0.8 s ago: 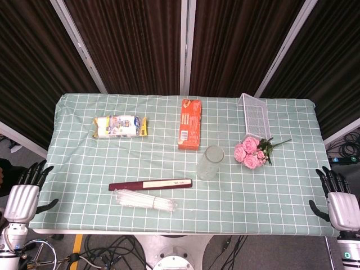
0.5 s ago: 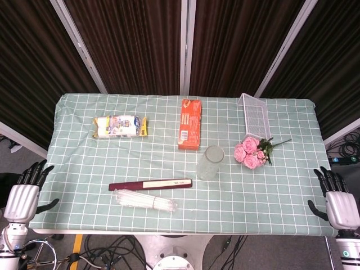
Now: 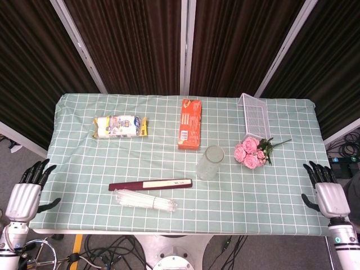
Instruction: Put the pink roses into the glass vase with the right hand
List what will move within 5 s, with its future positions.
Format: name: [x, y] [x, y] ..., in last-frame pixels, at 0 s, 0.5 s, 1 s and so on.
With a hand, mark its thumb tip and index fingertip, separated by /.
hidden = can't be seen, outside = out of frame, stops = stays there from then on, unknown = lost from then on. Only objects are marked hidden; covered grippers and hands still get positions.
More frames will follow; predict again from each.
pink rose bouquet: [256, 152] [256, 152] [256, 152] [256, 152] [256, 152] [255, 154] [257, 157] [260, 148] [256, 130] [251, 121] [242, 125]
left robot hand: [60, 199]/[56, 165] [59, 199]/[55, 165] [57, 198]/[52, 164] [55, 198]/[48, 163] [53, 199]/[46, 164] [52, 200]/[45, 165] [53, 200]/[46, 165] [54, 201]/[48, 166] stops
right robot hand: [302, 195]/[303, 164] [287, 173]/[283, 145] [275, 170]/[272, 143] [265, 166]/[262, 141] [260, 165]/[257, 141] [258, 166]/[254, 144] [260, 166]/[257, 147] [265, 158]/[264, 136] [264, 145]/[269, 115] [256, 139]/[267, 112] [244, 141]/[256, 121]

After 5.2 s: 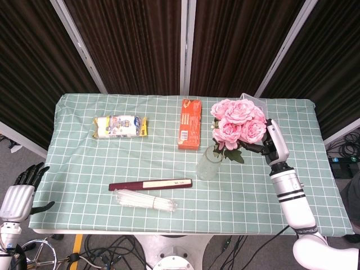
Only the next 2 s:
pink rose bouquet: [237, 129] [230, 136] [224, 144] [224, 146] [231, 147]
right robot hand: [238, 142]/[250, 124] [232, 147]/[241, 129] [230, 155]/[235, 131] [236, 163]/[237, 120] [255, 164]/[263, 119]

